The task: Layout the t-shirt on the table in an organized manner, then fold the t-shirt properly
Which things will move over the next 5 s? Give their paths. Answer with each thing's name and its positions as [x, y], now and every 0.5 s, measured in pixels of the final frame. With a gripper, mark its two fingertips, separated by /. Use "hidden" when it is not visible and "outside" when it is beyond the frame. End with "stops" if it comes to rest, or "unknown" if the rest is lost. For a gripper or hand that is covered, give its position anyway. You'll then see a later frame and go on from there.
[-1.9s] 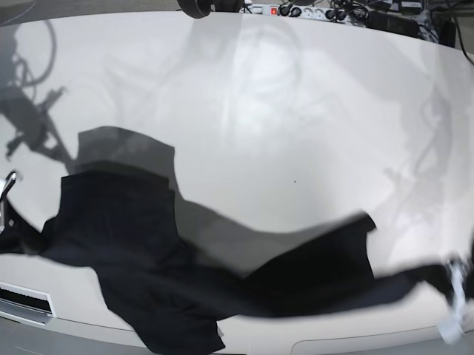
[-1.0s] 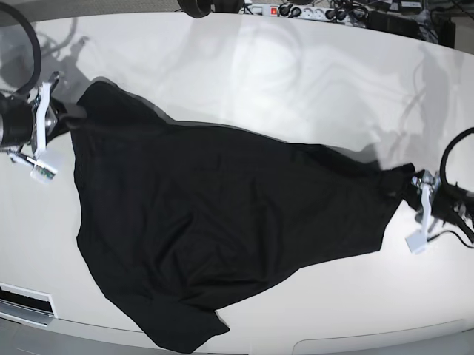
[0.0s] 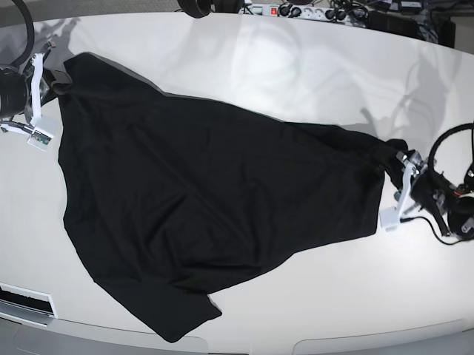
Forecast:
black t-shirt: [196, 189] [199, 187] [202, 184] [204, 183] [203, 185] [187, 186] [152, 183] stops
robot's left gripper: [379, 159]/[379, 159] [382, 159]/[369, 146] [442, 282]/[425, 283] [414, 210]/[398, 219] [365, 200]/[350, 205] [327, 251]/[325, 250] [215, 128]/[214, 125] [236, 204]/[219, 180] [278, 200]/[254, 192] [198, 188]/[167, 172] [220, 167]/[186, 158]
robot's right gripper: [73, 84]/[72, 85] [73, 84]/[72, 85] [73, 84]/[72, 85] [76, 87]/[75, 88] [76, 87]/[75, 89] [79, 92]/[78, 93] [80, 92]/[79, 94] [80, 92]/[79, 94] [83, 96]/[82, 97] stops

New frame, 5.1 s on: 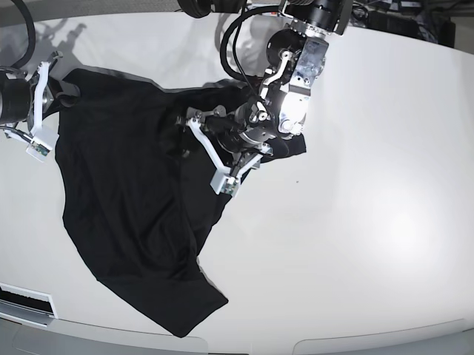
black t-shirt: [153, 180] [153, 180] [152, 175] [151, 177] [156, 182] [159, 183] [161, 184] [160, 184] [159, 184] [168, 185] [176, 186]
robot's left gripper: [224, 167]/[190, 157] [245, 172]/[210, 167] [219, 153]/[200, 149] [197, 183]/[195, 182] [210, 220]/[207, 219] [244, 232]/[242, 231] [260, 237]/[234, 231] [256, 251]/[255, 250] [254, 224]/[230, 219] [261, 265]/[258, 264] [269, 234]/[267, 233]

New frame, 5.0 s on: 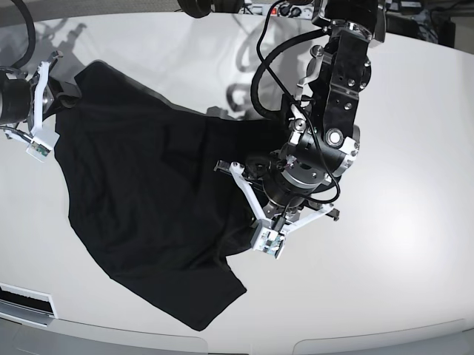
black t-shirt: [176, 186] [176, 185] [176, 184] [176, 185] [181, 186] [198, 189] [218, 188] stops
robot's left gripper: [269, 234]/[267, 233] [294, 224]/[259, 215] [296, 170]/[263, 161] [295, 162]/[266, 153] [286, 235]/[283, 234] [363, 237]/[361, 236] [437, 248]/[435, 248] [473, 297]/[445, 300] [465, 246]/[436, 247] [418, 161]/[393, 150] [413, 162]/[388, 149]
robot's right gripper: [84, 96]/[83, 98] [84, 96]/[83, 98] [84, 96]/[83, 97] [84, 96]/[83, 97] [84, 96]/[83, 97] [84, 96]/[83, 97] [97, 94]/[96, 95] stops

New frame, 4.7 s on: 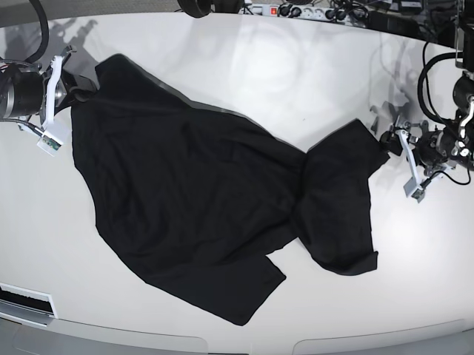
black t-shirt: [218, 190] [218, 190] [218, 190] [218, 190] [223, 189] [231, 182] [234, 174] [228, 215] [193, 277] [219, 204] [227, 189]
robot's left gripper: [416, 162]/[391, 150] [403, 166]/[379, 152] [398, 159]/[397, 159] [385, 189]/[383, 188] [466, 221]/[465, 221] [446, 139]/[445, 140] [414, 93]/[413, 93] [419, 172]/[419, 172] outside [405, 187]/[404, 188] [433, 165]/[433, 165]
robot's right gripper: [98, 91]/[97, 92] [98, 91]/[97, 92] [97, 91]/[96, 92] [97, 91]/[96, 92] [95, 96]/[94, 97] [112, 88]/[111, 90] [117, 75]/[116, 76] [92, 144]/[91, 146] [15, 307]/[14, 308] [76, 149]/[75, 150] [83, 104]/[82, 105]

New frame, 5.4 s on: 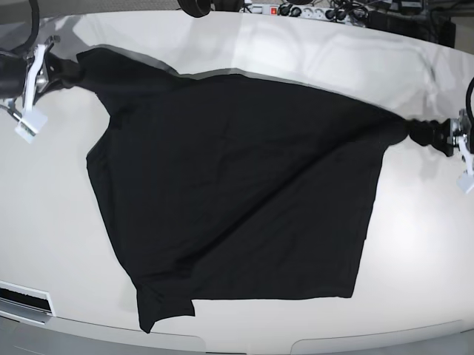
black t-shirt: [231, 177] [222, 164] [222, 163] [221, 161] [226, 161] [239, 162] [253, 163] [253, 163] [250, 167] [228, 170] [222, 171]
robot's left gripper: [426, 139]/[417, 141] [462, 154]/[450, 157] [457, 156]/[445, 159] [357, 163]/[357, 163] [380, 165]/[379, 165] [433, 148]/[433, 148] [431, 147]/[431, 147] stops
robot's right gripper: [85, 79]/[84, 80] [68, 46]/[67, 47] [58, 44]/[57, 45] [67, 49]/[59, 58] [76, 73]/[68, 83] [81, 100]/[68, 115] [106, 157]/[91, 158] [112, 154]/[100, 151] [113, 167]/[112, 167] [62, 218]/[60, 218] [60, 215]/[58, 216]

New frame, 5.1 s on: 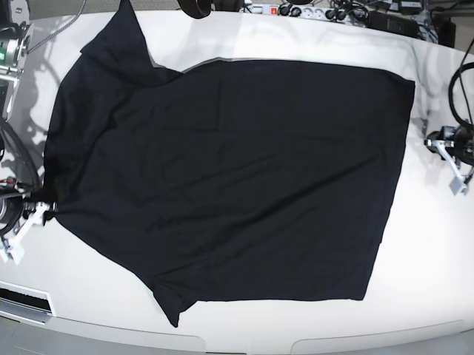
black t-shirt: [222, 171] [222, 171] [222, 171] [222, 169] [230, 145] [230, 145] [230, 145] [230, 145] [229, 147] [240, 143] [250, 139]
robot's left gripper: [433, 147]/[433, 147] [453, 159]/[452, 159] [392, 182]/[392, 182] [370, 142]/[370, 142] [414, 99]/[413, 99] [413, 131]/[413, 131] [376, 132]/[375, 132] [373, 133]/[373, 133] [373, 133]/[373, 133] [373, 135]/[373, 135] [373, 138]/[373, 137]
robot's right gripper: [59, 212]/[44, 213] [62, 223]/[46, 226] [119, 168]/[118, 168] [129, 112]/[128, 113] [139, 69]/[138, 70] [124, 131]/[122, 132] [90, 226]/[72, 230] [101, 208]/[81, 208] [95, 209]/[93, 209] [142, 185]/[140, 187] [178, 126]/[159, 150]

